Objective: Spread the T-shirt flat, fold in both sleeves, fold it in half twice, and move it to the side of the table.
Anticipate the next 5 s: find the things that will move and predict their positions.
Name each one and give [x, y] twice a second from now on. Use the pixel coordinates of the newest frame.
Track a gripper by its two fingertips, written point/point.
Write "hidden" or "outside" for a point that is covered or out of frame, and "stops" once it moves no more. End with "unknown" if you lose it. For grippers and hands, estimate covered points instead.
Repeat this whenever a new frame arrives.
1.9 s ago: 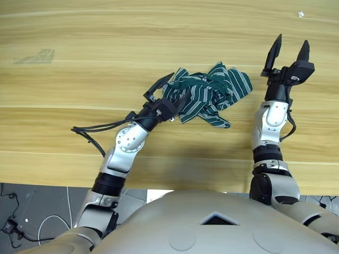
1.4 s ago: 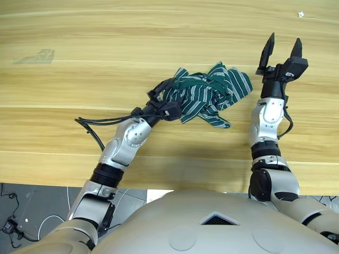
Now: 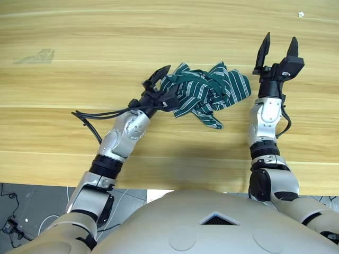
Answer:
green striped T-shirt: [206, 92] [206, 92] [206, 92] [206, 90] [205, 86] [207, 87] [207, 81] [205, 48] [201, 19] [198, 14] [206, 56]
left gripper: [171, 65]/[179, 85] [171, 68]/[177, 81] [172, 71]/[175, 77] [174, 63]/[176, 65] [177, 48]/[179, 50] [184, 48]/[185, 51] [188, 50]/[189, 52] outside outside outside [137, 67]/[137, 70]
right gripper: [269, 32]/[295, 36] [266, 32]/[291, 36] [263, 32]/[288, 36] [243, 45]/[268, 38] [227, 103]/[244, 80] [219, 103]/[233, 87] [226, 96]/[231, 93] outside outside outside [265, 33]/[266, 30]

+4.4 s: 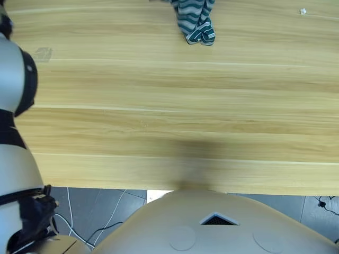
green striped T-shirt: [195, 8] [212, 40] [184, 119] [184, 122] [184, 125] [186, 128] [188, 132] [188, 138] stops
left gripper: outside [134, 43]/[134, 46] [149, 165]/[150, 168] [151, 130]/[152, 144] [152, 94]/[154, 120] [149, 88]/[152, 115] [151, 95]/[154, 119] [164, 78]/[165, 107] [173, 59]/[173, 89] stops
right gripper: outside [274, 6]/[275, 3] [227, 140]/[227, 138] [235, 132]/[234, 125] [243, 124]/[242, 113] [247, 134]/[246, 121] [247, 149]/[245, 136] [227, 126]/[227, 113] [217, 108]/[219, 95] [215, 110]/[216, 107] [218, 105]/[219, 103]

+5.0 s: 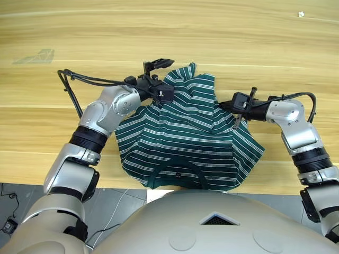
green striped T-shirt: [188, 137] [186, 127] [183, 133] [181, 137] [180, 135] [180, 135] [180, 136] [180, 139] [179, 142] stops
left gripper: [174, 61]/[174, 89] [163, 56]/[169, 84] [149, 64]/[157, 90] [144, 69]/[152, 95] [147, 67]/[154, 94] [155, 63]/[161, 90] [162, 60]/[167, 87] [164, 61]/[169, 88] [166, 63]/[171, 90] stops
right gripper: [218, 105]/[219, 103] [229, 94]/[229, 92] [224, 140]/[224, 138] [224, 153]/[224, 143] [226, 135]/[226, 120] [225, 119]/[224, 110] [220, 110]/[219, 105] [198, 125]/[197, 122] [181, 135]/[181, 131] [196, 106]/[200, 98] [202, 111]/[207, 104]

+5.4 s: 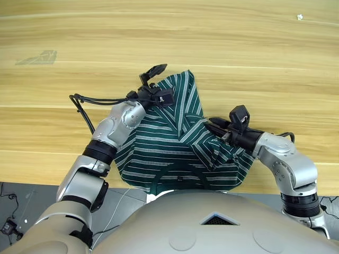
green striped T-shirt: [179, 142] [179, 142] [181, 140] [185, 125] [185, 114] [185, 112] [187, 113] [194, 122] [197, 129] [195, 128] [193, 127]
left gripper: [167, 64]/[172, 91] [167, 64]/[173, 91] [167, 63]/[172, 89] [152, 55]/[162, 80] [134, 44]/[148, 66] [130, 31]/[147, 55] [128, 16]/[144, 42] [133, 8]/[147, 35] [149, 22]/[159, 47] [163, 38]/[169, 60] [135, 17]/[148, 41]
right gripper: [203, 124]/[209, 119] [203, 126]/[207, 123] [210, 112]/[211, 110] [239, 59]/[241, 56] [241, 33]/[245, 29] [224, 31]/[232, 22] [214, 73]/[220, 60] [214, 131]/[215, 118] [215, 140]/[215, 127] [212, 140]/[212, 126] [211, 140]/[211, 128]

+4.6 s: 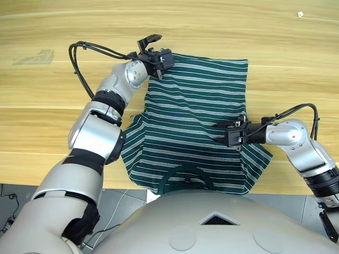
green striped T-shirt: [194, 128] [192, 126] [192, 115] [191, 111] [190, 106] stops
left gripper: [162, 36]/[168, 59] [128, 13]/[143, 37] [116, 0]/[136, 25] [131, 35]/[145, 60] [146, 70]/[155, 95] [149, 88]/[156, 112] [126, 89]/[138, 109] [67, 98]/[95, 96] [106, 119]/[121, 116] [112, 118]/[117, 117] [114, 115]/[116, 114]
right gripper: [212, 139]/[212, 126] [210, 141]/[211, 128] [213, 119]/[215, 104] [217, 92]/[221, 77] [220, 66]/[227, 50] [221, 54]/[230, 38] [224, 52]/[233, 36] [239, 45]/[252, 29] [243, 44]/[257, 28] [240, 50]/[253, 34] [238, 53]/[250, 38]

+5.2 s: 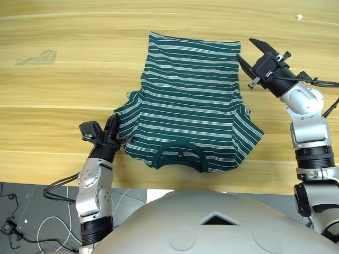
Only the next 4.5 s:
left gripper: [114, 114]/[117, 113] [154, 121]/[156, 122] [159, 128]/[162, 129] [140, 101]/[151, 108] [65, 96]/[74, 92] [76, 100]/[85, 96] [81, 101]/[90, 97] [85, 102]/[94, 99] [89, 104]/[98, 101] [94, 103]/[103, 101]
right gripper: [237, 54]/[249, 39] [236, 55]/[248, 40] [236, 56]/[248, 40] [248, 74]/[260, 63] [261, 132]/[266, 128] [257, 138]/[261, 134] [257, 130]/[260, 128] [225, 132]/[226, 129] [215, 140]/[217, 137] [213, 135]/[215, 130]

